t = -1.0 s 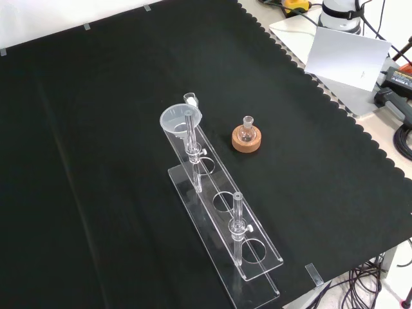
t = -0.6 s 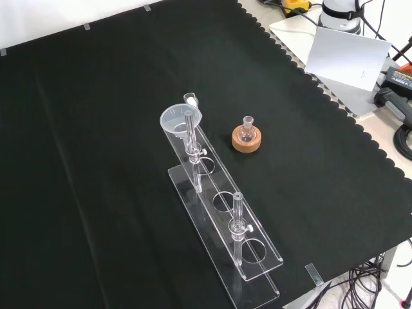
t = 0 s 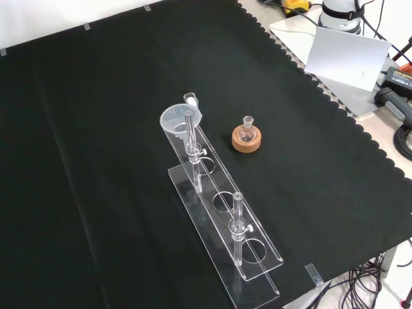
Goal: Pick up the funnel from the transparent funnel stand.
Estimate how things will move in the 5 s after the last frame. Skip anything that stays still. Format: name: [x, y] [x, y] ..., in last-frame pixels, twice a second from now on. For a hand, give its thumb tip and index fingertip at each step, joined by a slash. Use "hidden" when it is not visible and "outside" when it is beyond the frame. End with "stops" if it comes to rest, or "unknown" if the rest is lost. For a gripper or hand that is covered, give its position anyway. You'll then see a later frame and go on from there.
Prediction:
five-fingered robot hand: outside outside [227, 8]/[154, 0] [224, 28]/[151, 25] [222, 47]/[147, 49] [218, 73]/[145, 80] [211, 91]/[140, 100] [214, 98]/[144, 110] [217, 104]/[148, 118] [219, 110]/[151, 125] [218, 115]/[151, 131]

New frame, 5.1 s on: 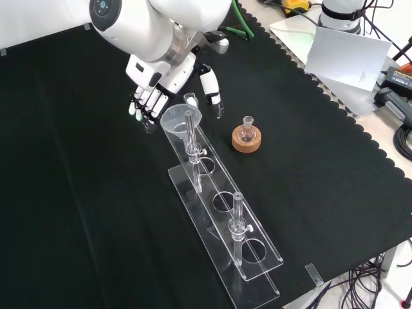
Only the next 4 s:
translucent plastic funnel: [181, 121] [181, 121] [181, 121] [181, 121] [181, 121] [179, 121] [179, 121] [177, 119] [175, 111]
five-fingered robot hand: [218, 117]/[151, 132] [214, 118]/[148, 133] [214, 122]/[149, 137] [211, 124]/[147, 138] [210, 126]/[149, 138] [208, 124]/[151, 134] [207, 122]/[152, 132] [205, 121]/[149, 129] [203, 113]/[145, 120]

